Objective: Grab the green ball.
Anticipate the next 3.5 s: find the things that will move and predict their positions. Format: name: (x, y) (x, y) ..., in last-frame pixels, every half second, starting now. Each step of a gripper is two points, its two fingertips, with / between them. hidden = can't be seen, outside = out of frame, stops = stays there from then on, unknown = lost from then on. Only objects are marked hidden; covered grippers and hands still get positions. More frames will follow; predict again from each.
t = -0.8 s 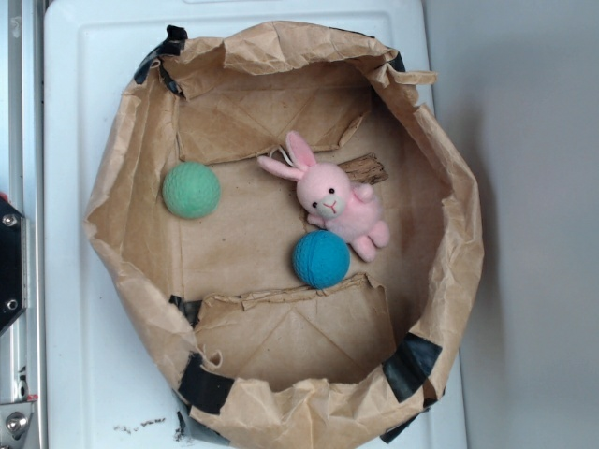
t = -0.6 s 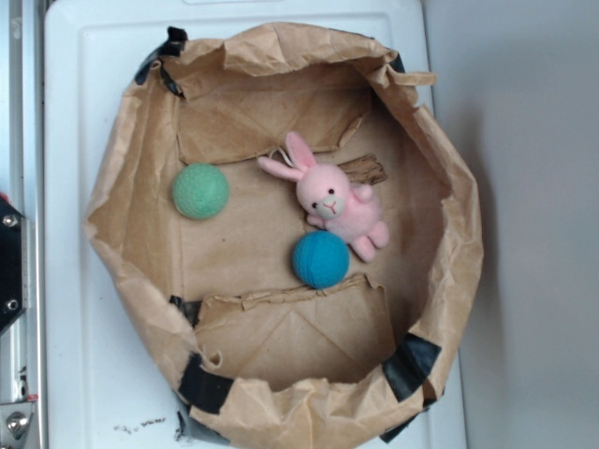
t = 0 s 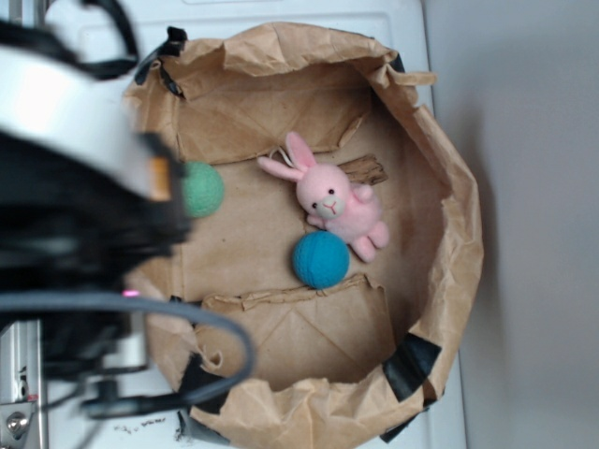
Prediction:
green ball: (195, 189) (195, 189) (195, 189) (195, 189) (195, 189) (197, 194) (205, 199) (214, 195)
black robot gripper: (105, 323)/(105, 210) (254, 263)/(254, 158) (271, 242)/(271, 142) (252, 215)/(252, 122) (206, 221)/(206, 137) (207, 222)/(206, 164) (218, 227)/(214, 172) (233, 222)/(228, 166)

